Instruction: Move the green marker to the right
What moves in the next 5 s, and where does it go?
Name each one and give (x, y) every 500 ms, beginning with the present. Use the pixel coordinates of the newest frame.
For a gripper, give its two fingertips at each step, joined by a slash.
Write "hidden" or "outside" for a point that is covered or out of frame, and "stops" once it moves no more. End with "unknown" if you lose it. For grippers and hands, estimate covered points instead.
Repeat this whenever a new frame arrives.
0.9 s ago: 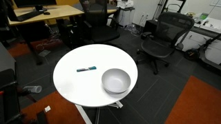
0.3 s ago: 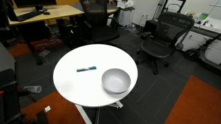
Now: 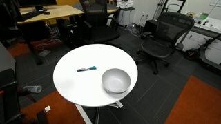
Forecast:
gripper: (21, 34)/(22, 22) (38, 39)/(38, 28) (51, 48)/(52, 38) (61, 52)/(62, 43) (70, 56)/(71, 48) (79, 60)/(79, 51) (84, 63)/(84, 55) (89, 67)/(89, 59) (90, 71)/(90, 63) (91, 70)/(91, 67) (93, 69)/(93, 67)

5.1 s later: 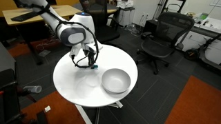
green marker: (88, 67) (92, 65) (94, 68) (94, 75) (93, 81) stops
gripper: (93, 68)/(93, 66) (97, 66)/(97, 64) (99, 68)/(98, 66) (100, 75)/(99, 73) (99, 80)/(98, 78) (100, 82)/(96, 77) (100, 80)/(94, 72) (99, 75)/(91, 68) (94, 68)/(86, 61) (89, 64)/(81, 57) (82, 63)/(75, 55)

